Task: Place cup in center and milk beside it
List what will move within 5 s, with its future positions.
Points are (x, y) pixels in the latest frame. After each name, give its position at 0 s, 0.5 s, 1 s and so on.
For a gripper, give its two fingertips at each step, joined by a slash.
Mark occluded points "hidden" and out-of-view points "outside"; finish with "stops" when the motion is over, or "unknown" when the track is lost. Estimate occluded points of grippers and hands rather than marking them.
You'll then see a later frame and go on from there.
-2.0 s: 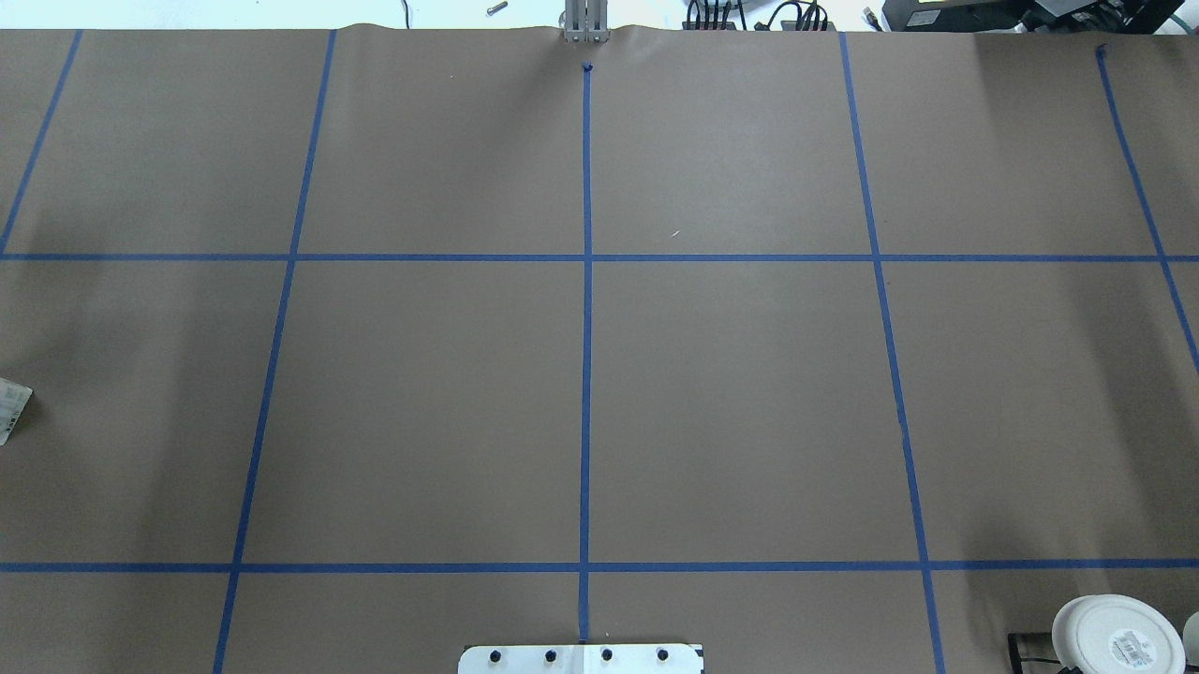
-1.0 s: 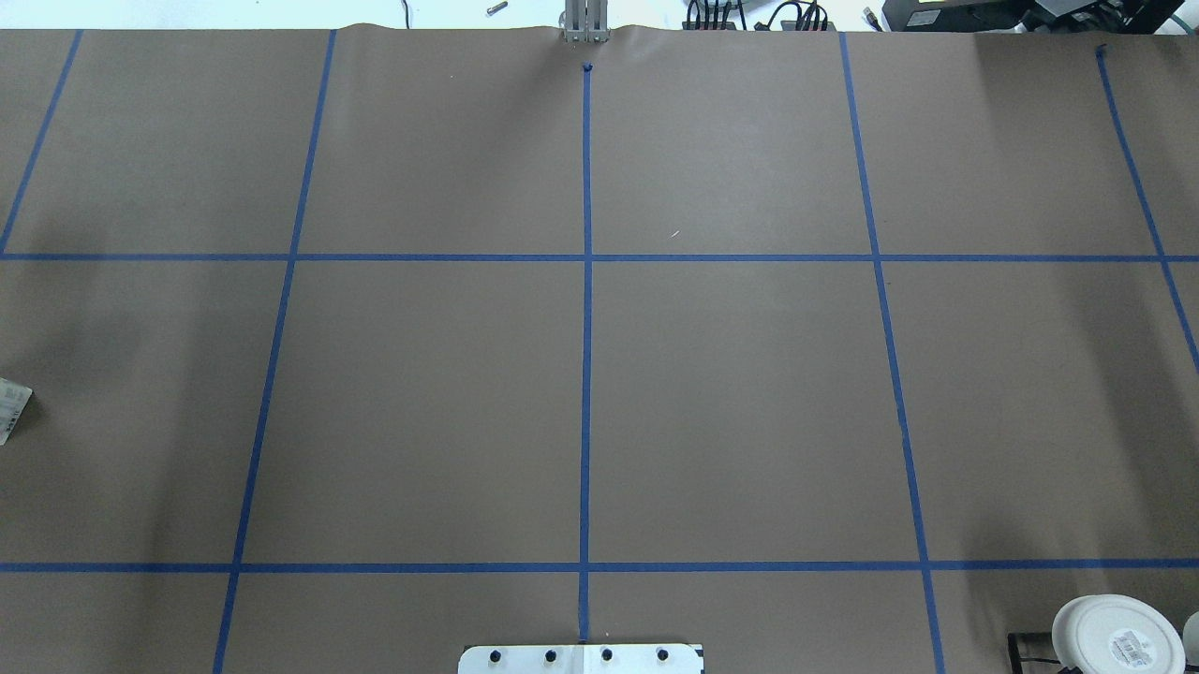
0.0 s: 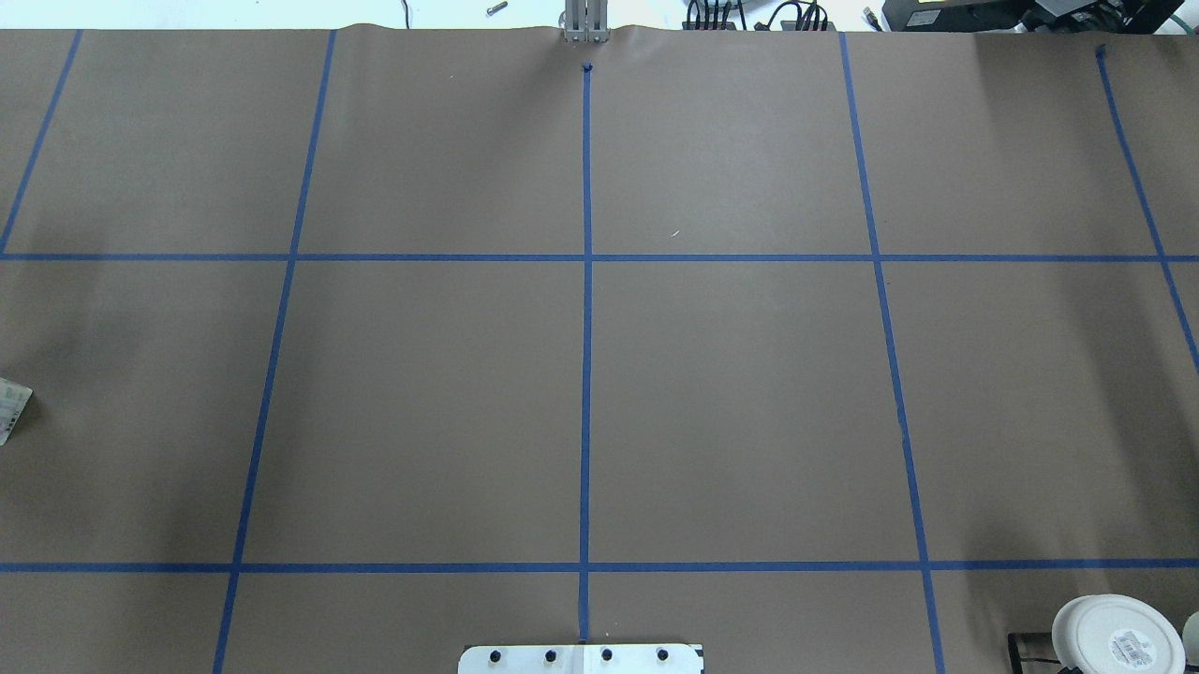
white mug: hidden hidden hidden hidden (1194, 308) (1133, 206) (856, 205) (711, 286) (586, 365) (583, 388) (583, 391)
right gripper: outside outside outside outside outside (1117, 191)/(1154, 189) (831, 179)/(871, 186) (676, 261)/(713, 268) (545, 344)/(577, 350) (538, 373)/(571, 377) (526, 368)/(577, 373)

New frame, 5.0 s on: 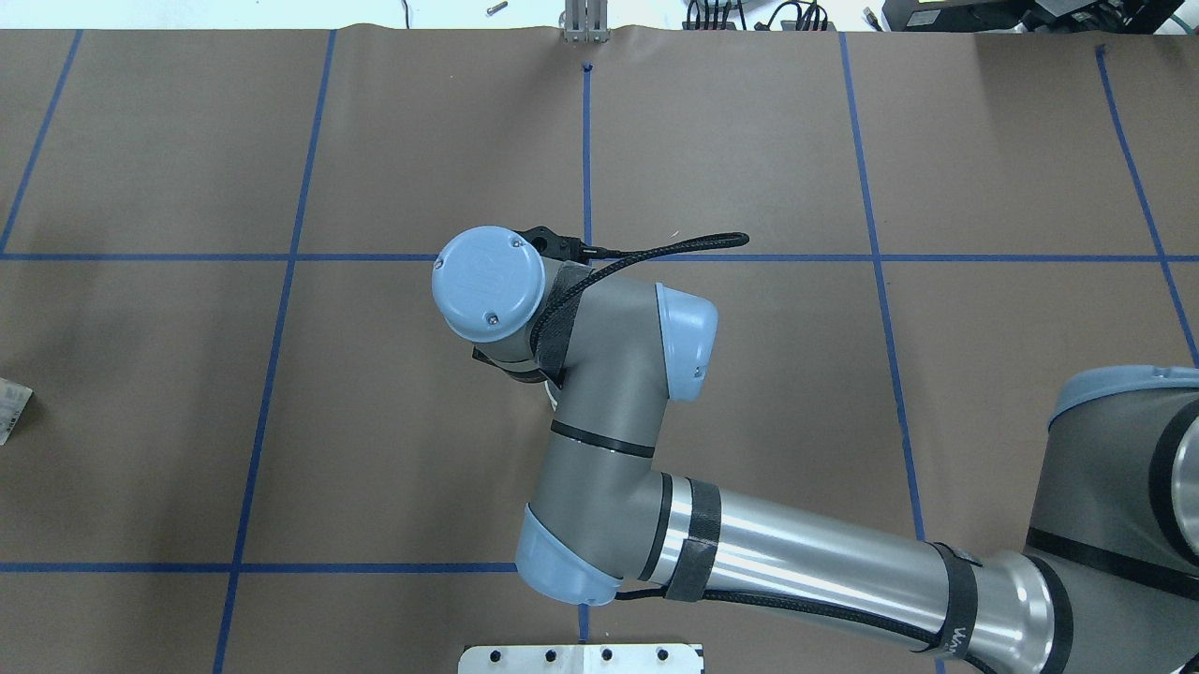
right gripper: (530, 373)/(577, 378) (506, 296)/(599, 300) (695, 199)/(784, 194) (1091, 192)/(1147, 190) outside outside outside outside outside outside outside

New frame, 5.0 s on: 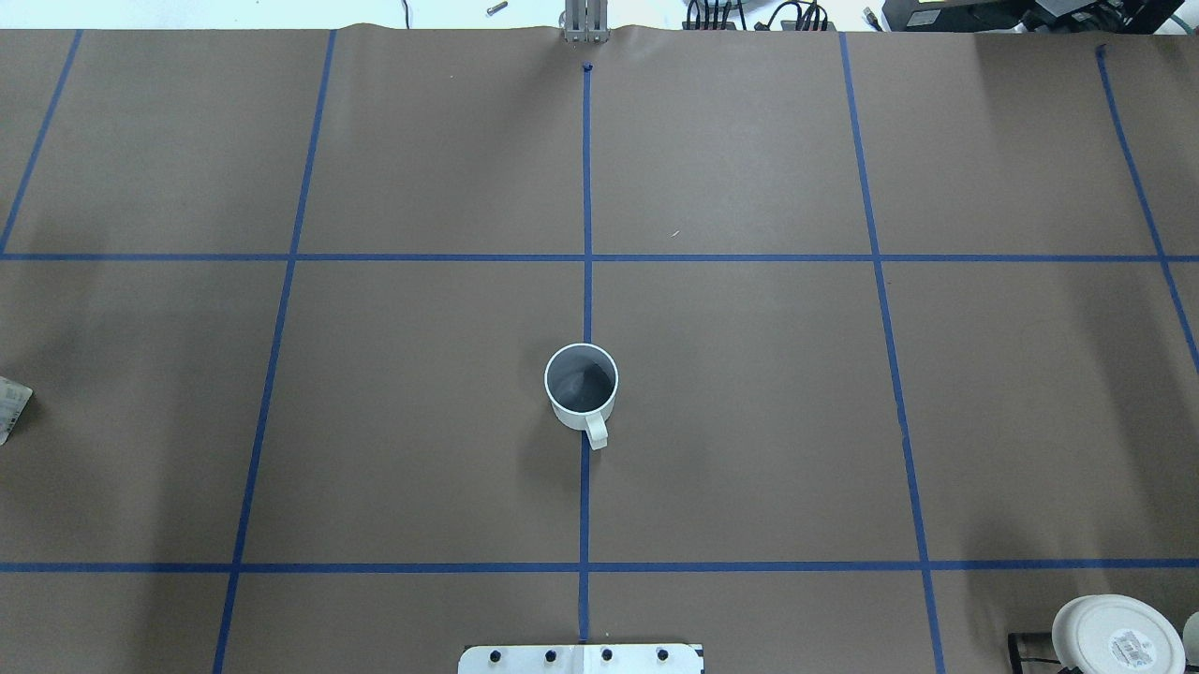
blue and white milk carton: (9, 406) (10, 404) (16, 390) (79, 296) (246, 251) (433, 328) (486, 369) (495, 380) (504, 389) stops
left gripper: outside outside outside outside (175, 210)/(226, 214) (383, 284)/(443, 280) (448, 332)/(510, 328) (456, 345)/(517, 341) (460, 357)/(526, 353) (315, 292)/(395, 297) (145, 212)/(214, 230)

